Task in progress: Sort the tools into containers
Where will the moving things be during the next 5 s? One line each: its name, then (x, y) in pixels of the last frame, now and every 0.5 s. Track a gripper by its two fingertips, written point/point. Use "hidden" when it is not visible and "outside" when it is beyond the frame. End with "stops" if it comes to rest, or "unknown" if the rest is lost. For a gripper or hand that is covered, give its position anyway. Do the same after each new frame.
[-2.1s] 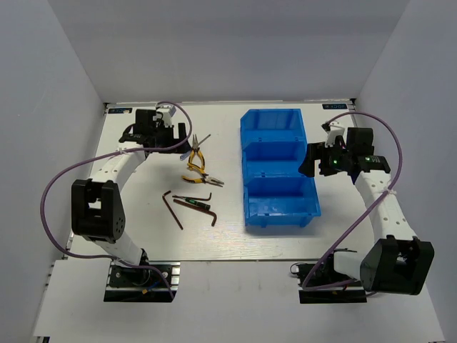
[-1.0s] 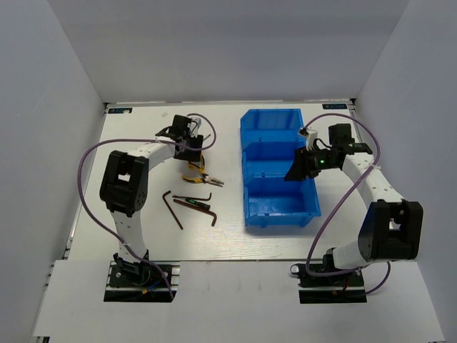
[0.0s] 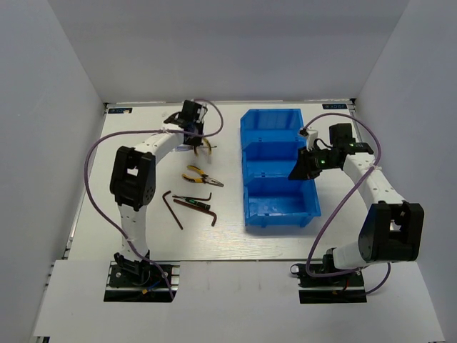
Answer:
yellow-handled long-nose pliers: (202, 143) (249, 100) (270, 128) (264, 135) stops
yellow and black pliers: (202, 177) (202, 177) (202, 177) (202, 177) (202, 177) (202, 177) (205, 180) (207, 182) (212, 169) (243, 114) (273, 123)
robot's left gripper: (196, 144)/(197, 144) (247, 101)/(248, 101) (264, 124)/(276, 126) (227, 122)/(227, 122) (160, 187)/(178, 178) (159, 200)/(177, 190) (169, 198)/(187, 189) (170, 199)/(187, 190) (179, 209)/(184, 207) (178, 212)/(190, 205) (166, 226)/(179, 220)
robot's right gripper: (289, 177)/(290, 177) (290, 178)/(291, 177) (290, 177)/(299, 172) (269, 155)/(269, 155) (208, 174)/(211, 169) (196, 171)/(201, 166) (196, 176)/(200, 171) (199, 184)/(204, 176) (201, 177)/(201, 176) (239, 114)/(240, 113) (272, 123)/(272, 121)

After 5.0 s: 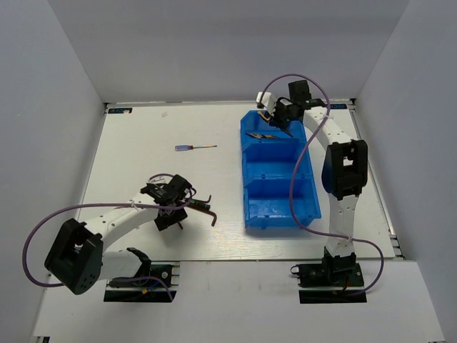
yellow and black pliers: (274, 123) (268, 133) (266, 134) (266, 134) (266, 134) (266, 134) (266, 134) (266, 134) (266, 134) (266, 134) hidden
medium brown hex key: (172, 209) (172, 209) (173, 205) (205, 171) (249, 149) (273, 142) hidden hidden hidden hidden hidden
large brown hex key: (198, 210) (198, 210) (198, 210) (198, 210) (198, 210) (198, 210) (198, 210) (198, 210) (198, 211) (201, 217) (224, 178)
robot's left gripper: (166, 226)/(179, 220) (166, 227)/(179, 221) (176, 211)/(176, 211) (182, 187)/(182, 187) (246, 159)/(246, 159) (264, 145)/(270, 153) (191, 157)/(213, 158) (152, 205)/(174, 195) (149, 209)/(171, 199) (152, 207)/(174, 197) (165, 202)/(181, 192)
robot's right gripper: (271, 124)/(271, 122) (267, 134)/(269, 120) (273, 146)/(277, 131) (277, 154)/(277, 154) (287, 145)/(287, 145) (287, 151)/(287, 149) (242, 178)/(243, 175) (214, 216)/(218, 210) (204, 218)/(207, 211) (211, 222)/(211, 222) (235, 160)/(235, 160)

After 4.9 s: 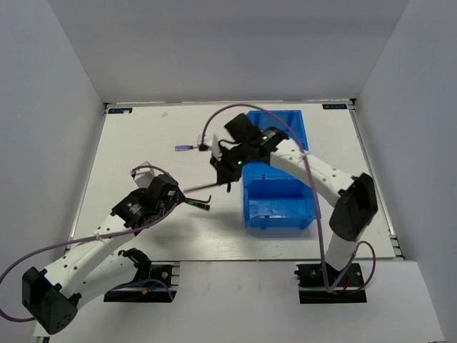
large brown hex key: (208, 186) (271, 153) (270, 170) (274, 170) stops
green and black screwdriver: (194, 203) (194, 203) (194, 203) (194, 203) (193, 204) (194, 202) (194, 202) (194, 202) (194, 205) (193, 213) (192, 216)
robot's left gripper: (160, 205)/(179, 194) (186, 192)/(198, 184) (199, 188)/(205, 184) (196, 199)/(205, 192) (192, 205)/(201, 198) (193, 203)/(202, 196) (192, 194)/(199, 188) (191, 195)/(197, 190) (190, 200)/(196, 195) (188, 203)/(196, 196) (194, 196)/(199, 191)
robot's right gripper: (218, 181)/(218, 181) (281, 153)/(281, 153) (286, 164)/(292, 152) (286, 161)/(293, 150) (284, 161)/(292, 151) (285, 161)/(293, 150) (286, 169)/(293, 159) (286, 176)/(293, 166) stops

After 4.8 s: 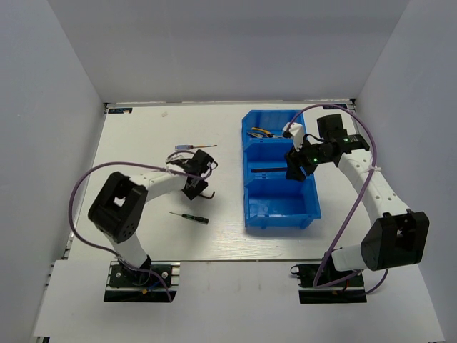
small brown hex key: (197, 192) (198, 193) (225, 160) (263, 142) (272, 156) (267, 164) stops
green and black screwdriver: (192, 217) (193, 214) (193, 213) (193, 214) (193, 214) (193, 214) (193, 214) (193, 214) (195, 212) (229, 175) (261, 183)
robot's left gripper: (194, 195)/(200, 190) (196, 196)/(196, 196) (212, 171)/(212, 171) (273, 135)/(273, 135) (270, 151)/(278, 159) (202, 162)/(217, 159) (183, 214)/(200, 198) (190, 222)/(202, 207) (200, 217)/(201, 215) (230, 176)/(231, 176) (274, 185)/(274, 185)
robot's right gripper: (286, 176)/(294, 166) (290, 174)/(298, 163) (291, 173)/(296, 165) (302, 165)/(302, 165) (299, 168)/(305, 161) (255, 135)/(259, 126) (206, 148)/(210, 139) (217, 138)/(222, 131) (248, 116)/(254, 108) (284, 119)/(284, 119) (308, 124)/(308, 124)

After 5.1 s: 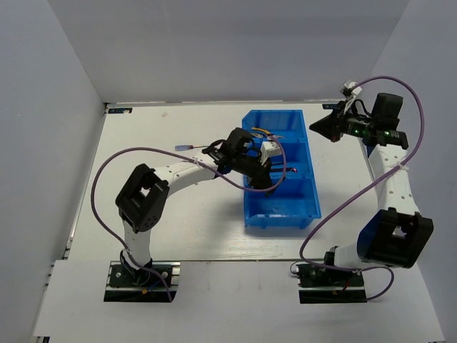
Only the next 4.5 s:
green and black screwdriver: (266, 186) (273, 201) (279, 213) stops
blue-handled screwdriver: (194, 147) (194, 147) (194, 147) (194, 147) (195, 147) (198, 154) (235, 154) (273, 180) (277, 203) (274, 208)
robot's left gripper: (274, 190)/(274, 191) (268, 185)/(271, 193) (178, 142)/(193, 143) (179, 134)/(193, 141) (184, 142)/(196, 150) (193, 154)/(195, 155) (240, 147)/(241, 149) (276, 185)/(277, 187) (275, 187)/(280, 194) (230, 157)/(249, 168)
robot's right gripper: (310, 126)/(310, 125) (309, 137)/(314, 133) (313, 148)/(318, 144) (316, 153)/(321, 149) (317, 152)/(322, 150) (316, 154)/(320, 152) (316, 159)/(316, 159) (316, 161)/(316, 161) (316, 166)/(319, 164) (319, 176)/(337, 171)

